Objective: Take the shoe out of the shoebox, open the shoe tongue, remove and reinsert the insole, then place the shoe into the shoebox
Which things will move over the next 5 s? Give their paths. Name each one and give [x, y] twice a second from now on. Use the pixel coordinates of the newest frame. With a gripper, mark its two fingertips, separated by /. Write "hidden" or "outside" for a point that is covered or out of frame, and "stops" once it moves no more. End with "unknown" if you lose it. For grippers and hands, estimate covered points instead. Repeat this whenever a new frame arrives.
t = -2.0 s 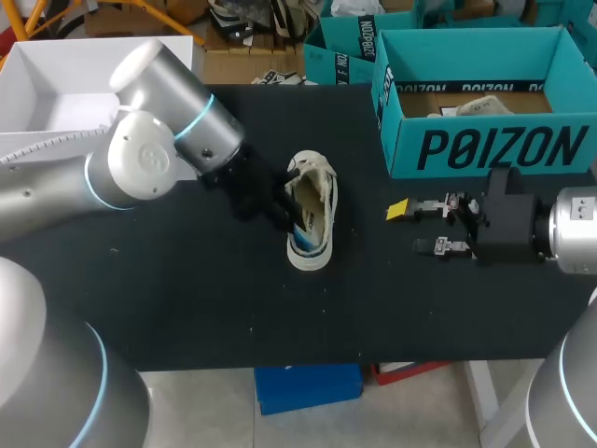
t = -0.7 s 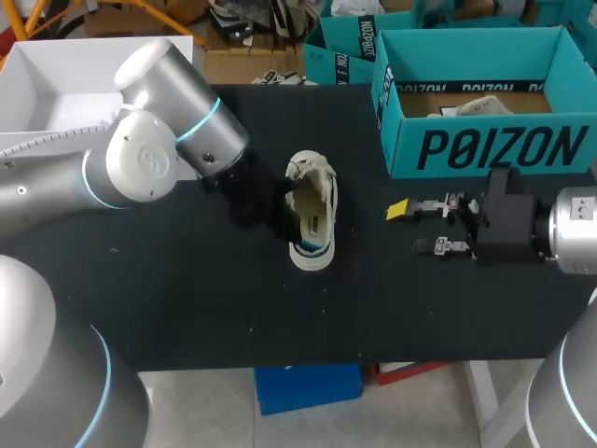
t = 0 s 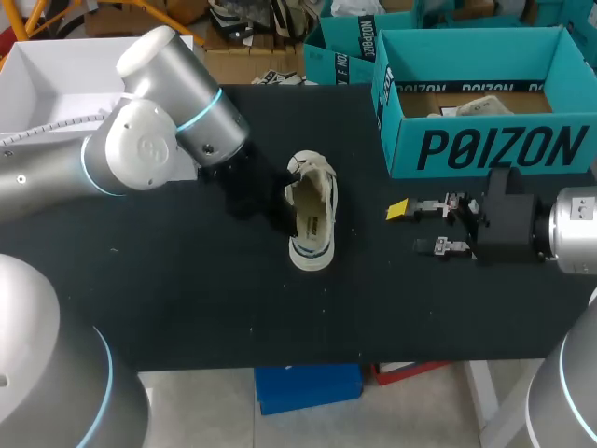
robot's left gripper: [297, 235]/[297, 235] [300, 235]/[300, 235] [306, 245]/[306, 245] [309, 248]/[309, 248] [312, 232]/[312, 232] [287, 200]/[287, 200] [260, 189]/[247, 194] [258, 181]/[257, 181] [285, 168]/[285, 168] [304, 180]/[304, 180] [286, 177]/[286, 177]

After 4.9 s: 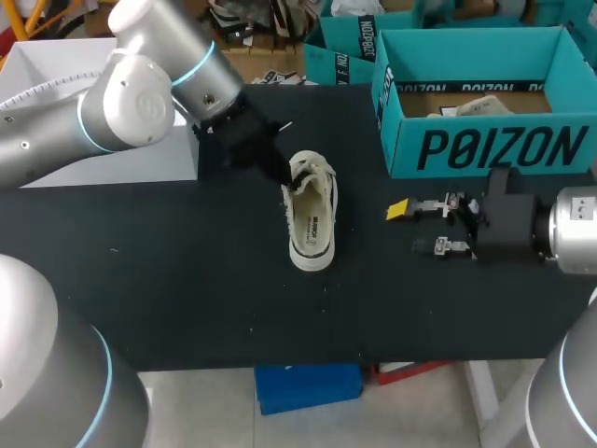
robot's left gripper: [291, 181]/[291, 181] [301, 166]/[301, 166] [310, 184]/[310, 184] [304, 184]/[304, 184] [262, 168]/[262, 168] [253, 173]/[220, 185] [241, 174]/[195, 185] [242, 174]/[196, 186] [240, 140]/[196, 167] [222, 130]/[189, 166] [213, 127]/[201, 165]

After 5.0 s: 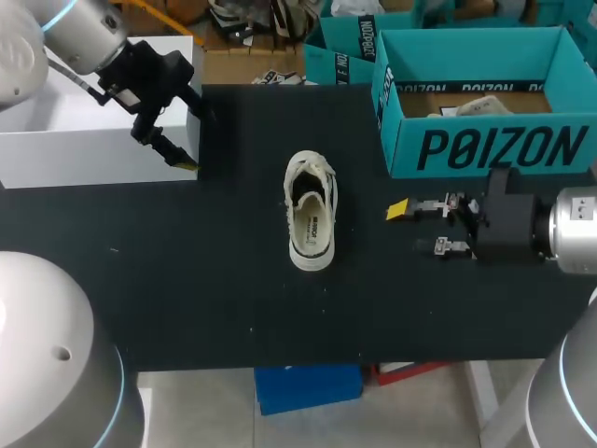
robot's left gripper: [214, 127]/[200, 165] [194, 137]/[195, 169] [174, 146]/[170, 182] stops
robot's right gripper: [389, 215]/[411, 244] [389, 215]/[411, 244] [389, 215]/[411, 244] [397, 204]/[423, 227] [400, 186]/[436, 195] [370, 175]/[414, 172] [349, 168]/[395, 162] [334, 167]/[379, 158] [321, 179]/[367, 171] [319, 185]/[364, 179] [322, 189]/[358, 185]

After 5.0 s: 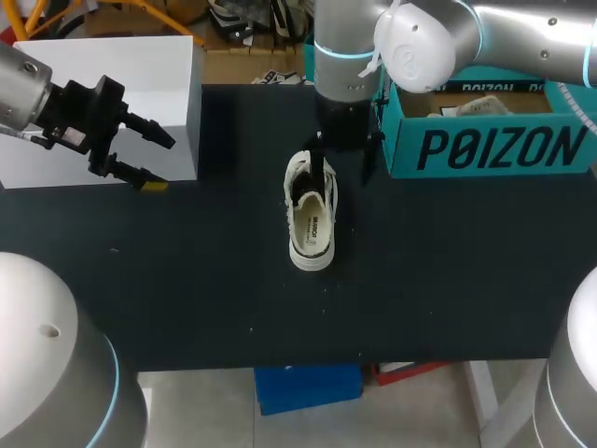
black and white canvas sneaker: [311, 211] [311, 211] [311, 211] [311, 211] [311, 211] [311, 211] [307, 210] [320, 187] [353, 137] [368, 124] [405, 103]
white insole with blue underside: [311, 213] [311, 213] [311, 213] [311, 213] [311, 213] [311, 213] [308, 212] [322, 191] [357, 141] [374, 128] [410, 108]
robot's right gripper: [323, 190]/[357, 185] [324, 195]/[345, 191] [323, 200]/[344, 197] [323, 212]/[343, 210] [330, 216]/[331, 216] [329, 216]/[330, 216] [329, 216]/[330, 216] [339, 180]/[340, 180] [376, 119]/[376, 119] [382, 106]/[382, 106] [408, 87]/[408, 86]

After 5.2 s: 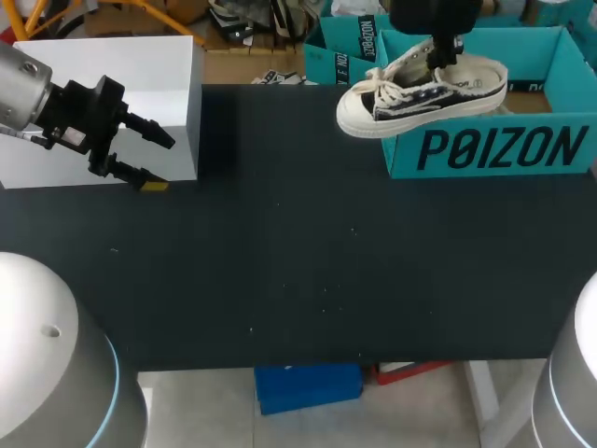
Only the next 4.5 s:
black and white canvas sneaker: [422, 93] [453, 67] [459, 59] [469, 54] [491, 46] [493, 51] [479, 62] [471, 81] [469, 91] [467, 96]
white insole with blue underside: [426, 98] [458, 72] [463, 64] [474, 58] [494, 50] [497, 56] [483, 67] [475, 85] [472, 94] [470, 100]
robot's right gripper: [433, 71]/[432, 70] [465, 41]/[465, 40] [464, 40]/[464, 40] [479, 31]/[479, 30] [497, 27]/[497, 26] [496, 32]/[496, 32] [482, 46]/[482, 46] [475, 69]/[475, 69] [473, 82]/[472, 77] [487, 78]/[482, 53]

